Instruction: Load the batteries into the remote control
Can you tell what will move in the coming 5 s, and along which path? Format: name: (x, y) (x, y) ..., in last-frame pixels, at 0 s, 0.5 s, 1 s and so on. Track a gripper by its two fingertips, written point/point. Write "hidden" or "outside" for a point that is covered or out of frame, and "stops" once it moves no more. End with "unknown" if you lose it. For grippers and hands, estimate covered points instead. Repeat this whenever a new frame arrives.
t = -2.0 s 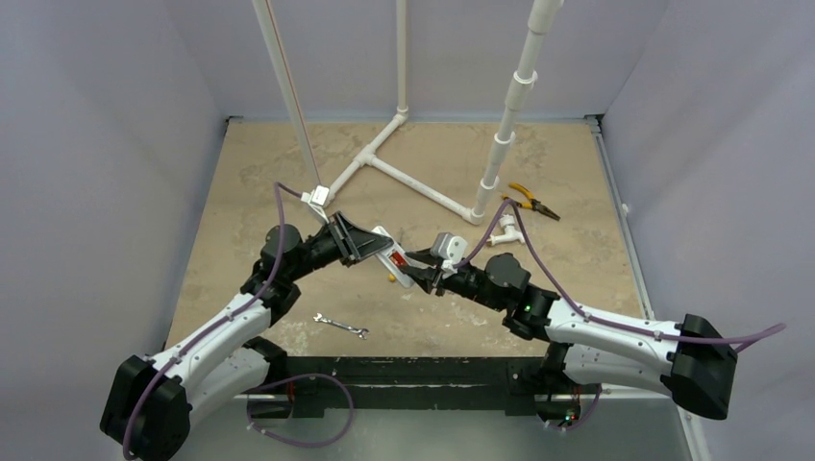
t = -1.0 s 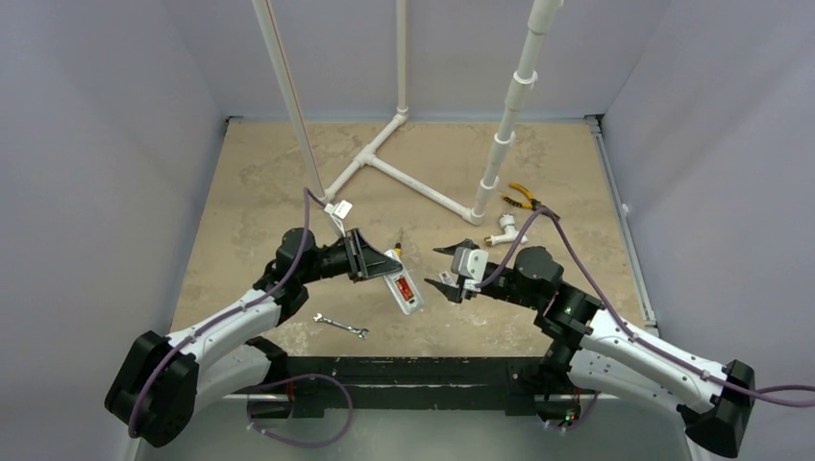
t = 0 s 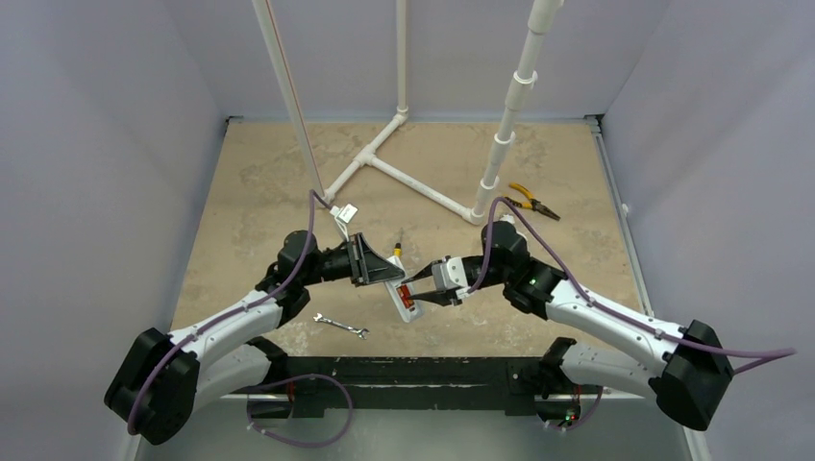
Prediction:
robot's right gripper: (405, 296)/(402, 283) (403, 295)/(401, 285) (402, 291)/(401, 287) (404, 293)/(403, 290) (409, 300)/(408, 298) (414, 271)/(418, 255) (415, 279)/(427, 261) (404, 279)/(414, 267) (401, 279)/(408, 272) stops

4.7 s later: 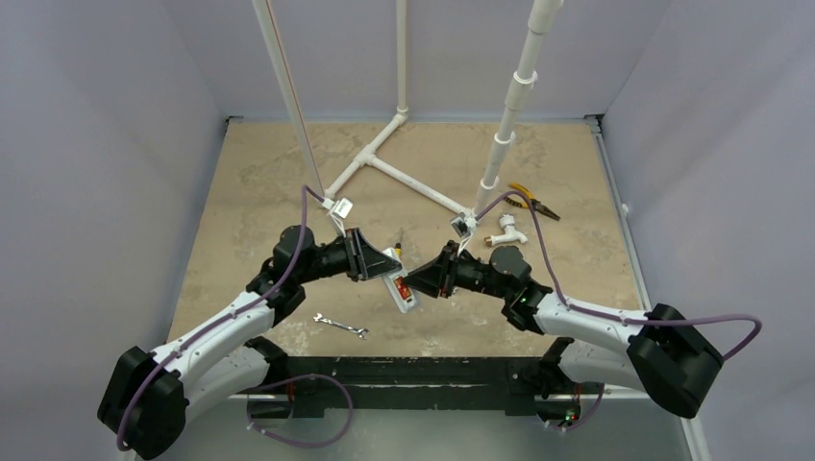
white remote control: (399, 280) (398, 280) (397, 280) (397, 280) (397, 279) (398, 278) (399, 278) (400, 272) (403, 265) (404, 261) (404, 257)
red battery: (401, 289) (399, 288) (397, 288) (399, 288) (399, 287) (399, 287) (400, 287) (401, 280) (404, 273) hidden hidden
red battery: (405, 288) (403, 287) (401, 287) (402, 287) (402, 286) (403, 285) (404, 285) (405, 279) (407, 271) hidden hidden
white battery cover: hidden hidden (446, 278) hidden hidden hidden hidden hidden (434, 257) (424, 258) (414, 258)
robot's left gripper: (398, 263)/(401, 264) (398, 263)/(401, 263) (394, 264)/(398, 264) (395, 264)/(398, 264) (395, 262)/(399, 262) (395, 262)/(399, 262) (396, 261)/(400, 261) (395, 259)/(399, 259) (399, 243)/(402, 242) stops
robot's right gripper: (402, 279)/(405, 276) (415, 270)/(425, 260) (445, 276)/(470, 265) (445, 290)/(465, 280) (443, 284)/(456, 277) (446, 286)/(456, 281) (447, 291)/(457, 285) (452, 286)/(458, 282) (436, 264)/(442, 260) (425, 270)/(430, 265) (415, 273)/(420, 268)

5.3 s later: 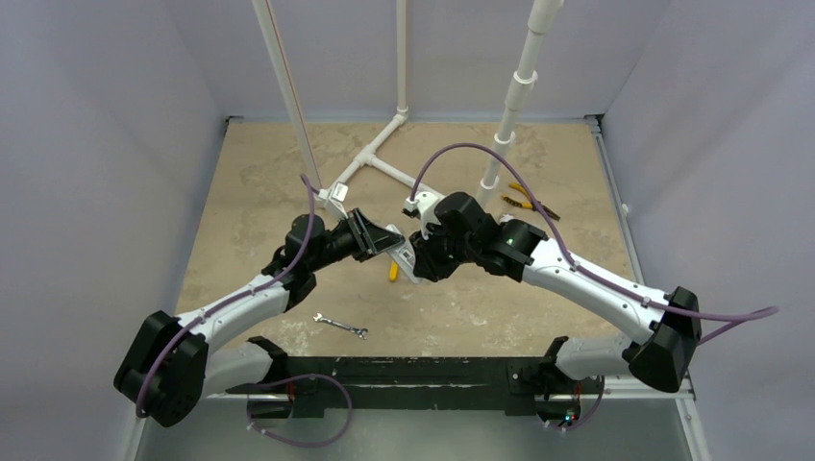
robot's right gripper: (417, 270)/(422, 265) (417, 268)/(422, 263) (415, 268)/(420, 263) (415, 269)/(420, 263) (416, 270)/(421, 265) (414, 269)/(419, 264) (413, 268)/(420, 262) (410, 268)/(420, 258) (406, 268)/(421, 251) (424, 247)/(454, 236) (439, 256)/(457, 264)

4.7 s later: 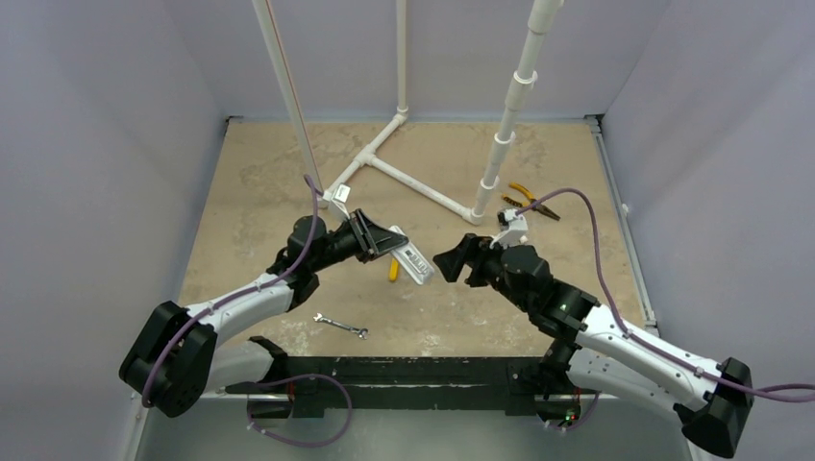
white remote control: (410, 256) (410, 253) (410, 250) (410, 247) (410, 246) (410, 246) (412, 246) (413, 244) stops
white battery cover: (415, 261) (415, 258) (415, 255) (415, 252) (415, 251) (415, 251) (417, 251) (417, 250) stops
robot's left gripper: (404, 240)/(407, 238) (405, 237)/(407, 234) (406, 233)/(408, 231) (406, 232)/(407, 230) (405, 233)/(407, 231) (405, 231)/(406, 229) (407, 231)/(408, 229) (410, 229)/(411, 227) (409, 227)/(410, 225) stops
robot's right gripper: (435, 256)/(463, 256) (440, 255)/(453, 264) (430, 254)/(440, 262) (422, 257)/(430, 263) (422, 257)/(428, 261) (422, 256)/(425, 258) (421, 252)/(425, 255) (418, 245)/(420, 248) stops

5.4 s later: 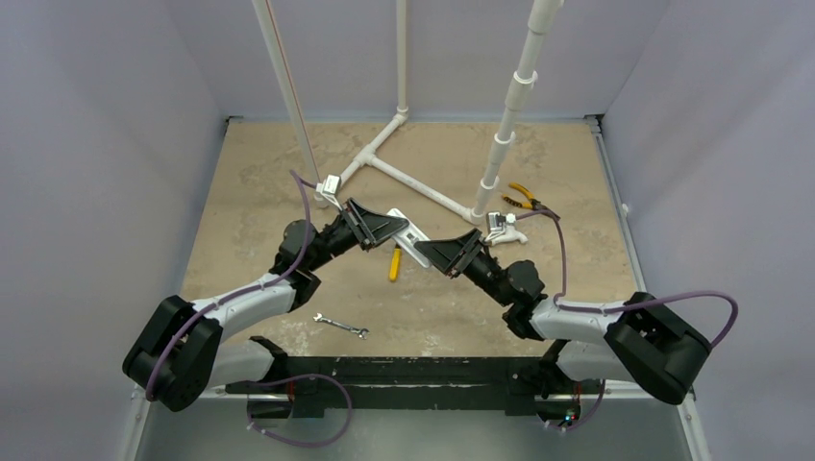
white remote control: (411, 238) (411, 239) (418, 247) (428, 258) (438, 269) (429, 281) (415, 285) stops
robot's left gripper: (406, 222)/(407, 220) (405, 223)/(406, 221) (404, 229)/(411, 222) (377, 228)/(398, 231) (364, 241)/(390, 242) (359, 240)/(385, 238) (357, 242)/(383, 239) (356, 241)/(382, 238) (343, 236)/(370, 230) (327, 240)/(356, 231) (311, 255)/(343, 244)
robot's right gripper: (415, 243)/(416, 245) (416, 243)/(416, 245) (425, 241)/(426, 242) (452, 246)/(458, 246) (439, 273)/(447, 269) (425, 280)/(432, 275) (407, 294)/(419, 284) (405, 291)/(425, 277) (411, 273)/(435, 260) (460, 252)/(480, 251) (460, 265)/(479, 264)

